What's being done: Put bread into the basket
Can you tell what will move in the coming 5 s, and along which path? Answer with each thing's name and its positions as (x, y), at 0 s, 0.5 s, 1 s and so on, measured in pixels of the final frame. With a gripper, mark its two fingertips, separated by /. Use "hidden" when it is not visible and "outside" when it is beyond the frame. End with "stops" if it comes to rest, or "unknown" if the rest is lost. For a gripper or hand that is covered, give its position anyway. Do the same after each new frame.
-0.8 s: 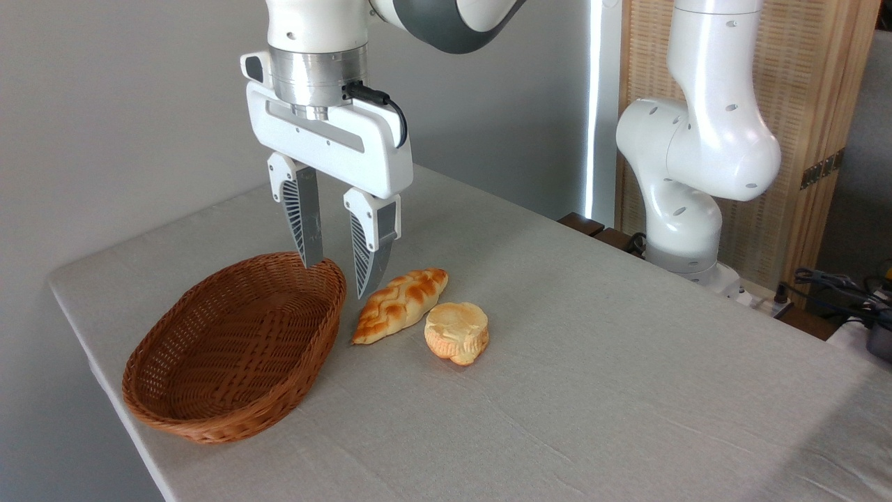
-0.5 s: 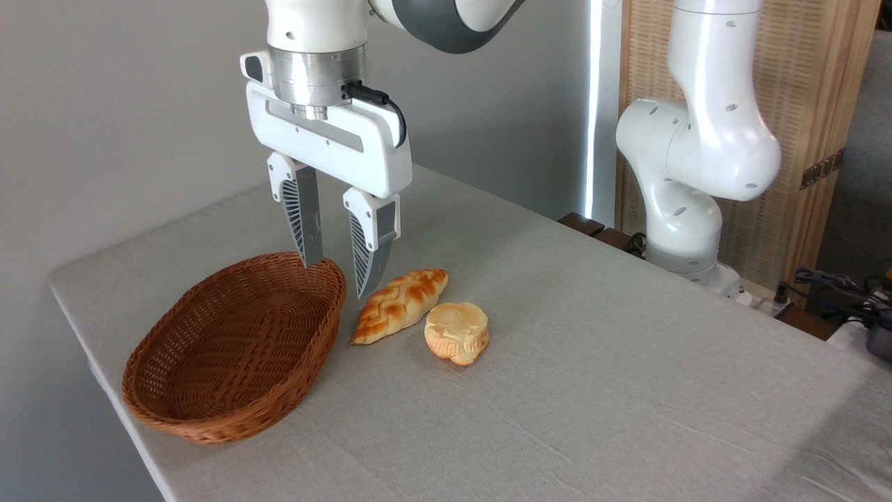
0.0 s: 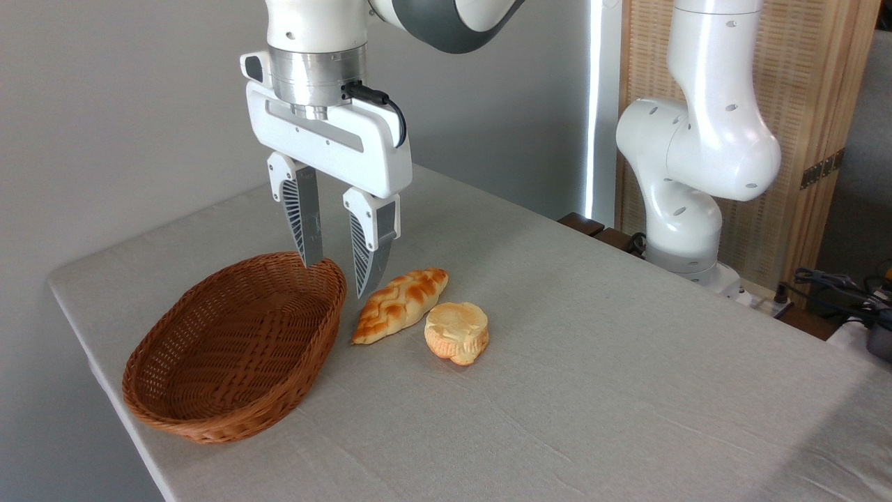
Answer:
round golden bread bun: (457, 333) (457, 333) (457, 333) (457, 333) (457, 333) (456, 332) (455, 330) (455, 331) (413, 306) (360, 273) (286, 279)
white gripper with grey fingers: (311, 266)/(362, 297) (311, 266)/(362, 297) (311, 266)/(361, 297) (335, 280)/(388, 307) (397, 297)/(443, 328) (422, 312)/(463, 346) (426, 315)/(466, 350) (432, 321)/(461, 346) (394, 295)/(415, 315) (344, 262)/(358, 279) (271, 267)/(285, 285)

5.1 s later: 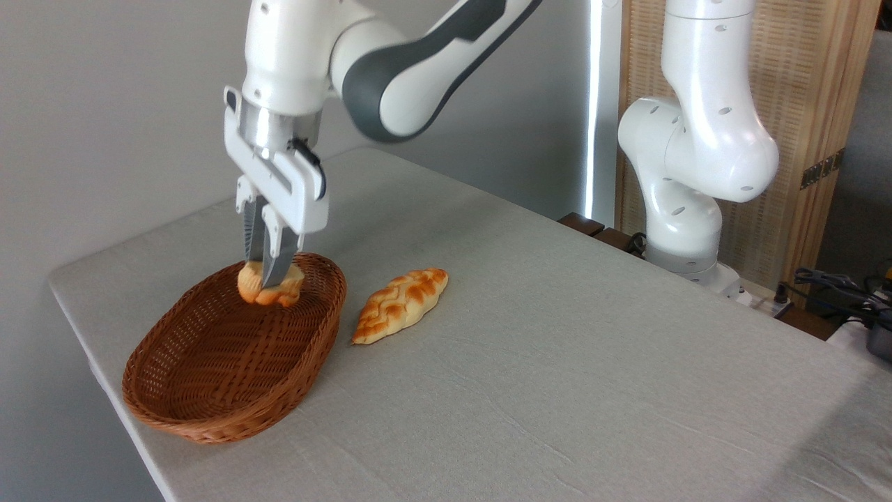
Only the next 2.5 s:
round golden bread bun: (270, 282) (263, 296) (252, 325) stops
white gripper with grey fingers: (255, 271)/(269, 289) (247, 283)/(263, 303) (236, 269)/(268, 307) (272, 247)/(307, 283) (323, 247)/(367, 278) (346, 254)/(397, 282)

